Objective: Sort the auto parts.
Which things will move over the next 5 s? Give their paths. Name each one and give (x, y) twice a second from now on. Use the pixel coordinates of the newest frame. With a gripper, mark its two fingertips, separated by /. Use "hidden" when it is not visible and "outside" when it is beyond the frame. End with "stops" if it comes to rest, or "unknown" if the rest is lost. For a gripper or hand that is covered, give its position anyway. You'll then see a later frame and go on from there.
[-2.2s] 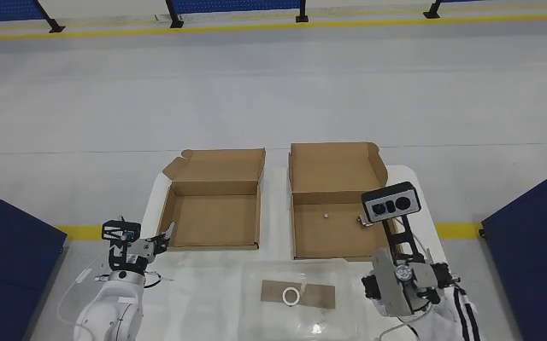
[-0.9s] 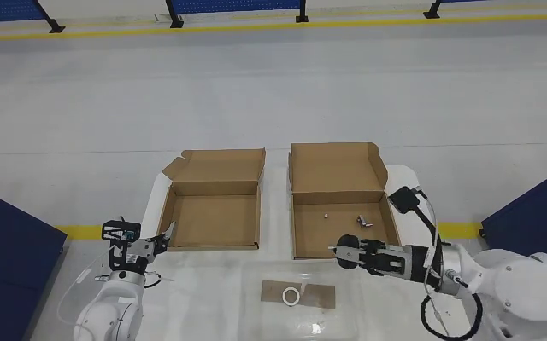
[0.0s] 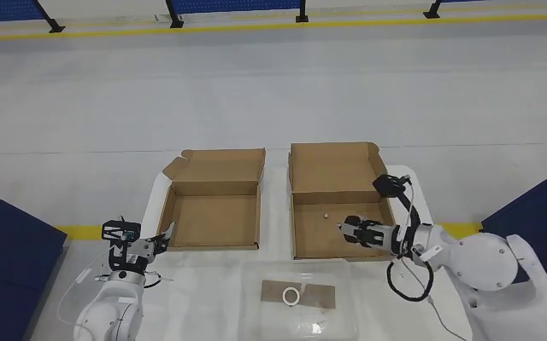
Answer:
robot's right gripper: (340, 227)/(340, 227) (348, 203)/(349, 203) (348, 207)/(349, 207) (342, 208)/(343, 208) (338, 214)/(339, 214) (337, 216)/(337, 216) (336, 216)/(337, 216) (334, 216)/(339, 216) (329, 214)/(343, 215) (317, 206)/(353, 208) (321, 224)/(358, 222)

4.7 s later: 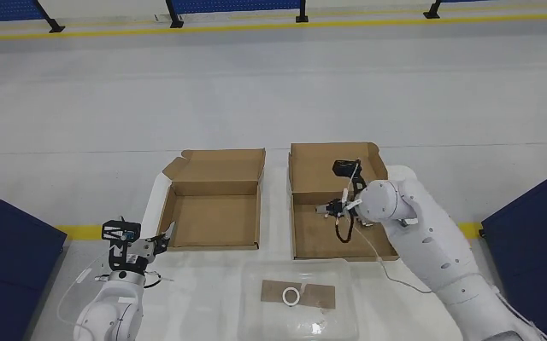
robot's left gripper: (125, 216)/(179, 222) (125, 216)/(179, 222) (125, 216)/(179, 222) (125, 216)/(179, 222) (150, 212)/(202, 230) (168, 212)/(217, 241) (202, 228)/(241, 271) (231, 252)/(261, 307) (245, 255)/(272, 313) (271, 260)/(283, 321) (273, 262)/(285, 322)
robot's right gripper: (315, 209)/(358, 211) (333, 237)/(359, 231) (363, 270)/(363, 255) stops

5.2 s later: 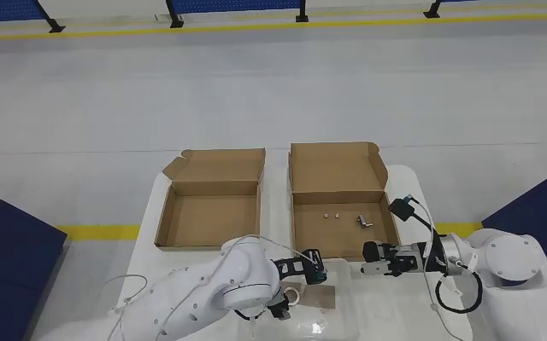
robot's left gripper: (276, 263)/(289, 323) (281, 272)/(289, 333) (283, 272)/(292, 331) (287, 280)/(294, 327) (290, 285)/(294, 309) (288, 284)/(290, 303) (290, 286)/(292, 299) (292, 286)/(294, 303) stops

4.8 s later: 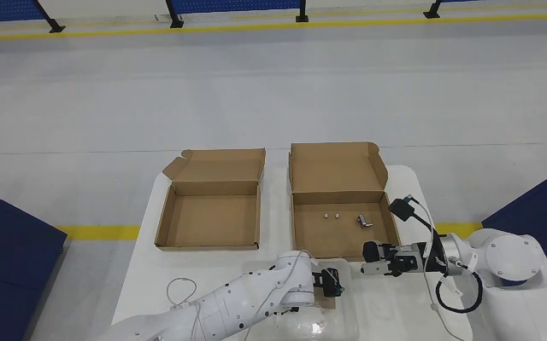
white ring: hidden hidden hidden hidden hidden (306, 294) (306, 288) (304, 275) (289, 262) (279, 261) (268, 268)
robot's left gripper: (293, 285)/(294, 306) (293, 287)/(295, 305) (294, 293)/(294, 300) (295, 293)/(295, 294) (300, 290)/(300, 291) (306, 286)/(306, 287) (308, 280)/(308, 282) (316, 263)/(316, 265) (289, 249)/(289, 251) (281, 237)/(281, 239) (271, 253)/(271, 256)

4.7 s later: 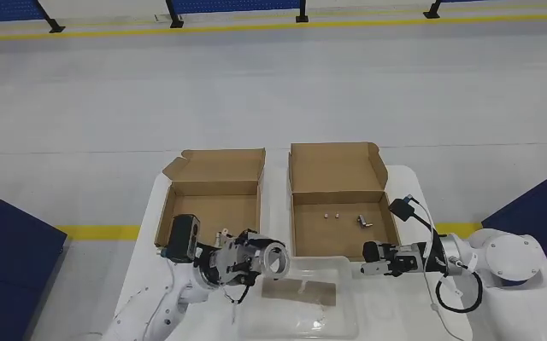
white ring: (275, 260) (262, 274) (250, 287) (224, 281) (196, 261) (186, 255) (185, 258) (190, 261) (212, 262) (203, 256) (219, 242)
robot's left gripper: (280, 245)/(280, 247) (272, 253)/(272, 256) (265, 262)/(265, 266) (234, 265)/(234, 269) (203, 230)/(202, 233) (198, 231)/(197, 234) (216, 248)/(215, 251) (196, 238)/(196, 242) (215, 241)/(214, 245) (204, 237)/(203, 240) (227, 224)/(227, 227)

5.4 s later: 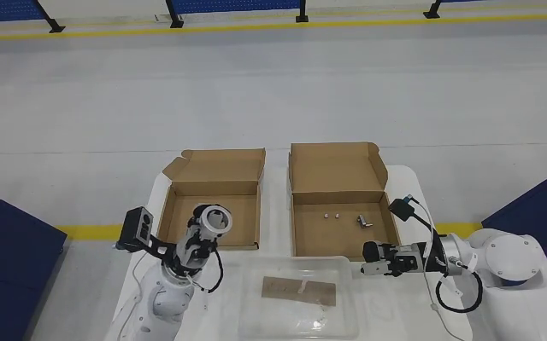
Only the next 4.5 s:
white ring: (216, 220) (232, 214) (233, 209) (237, 203) (238, 200) (234, 199) (231, 202) (228, 211) (225, 219) (225, 220)
robot's left gripper: (219, 207)/(219, 209) (235, 205)/(235, 206) (232, 199)/(233, 200) (236, 198)/(237, 199) (232, 193)/(234, 193) (230, 196)/(231, 196) (227, 198)/(228, 198) (222, 208)/(223, 208) (223, 217)/(224, 217) (219, 220)/(220, 220)

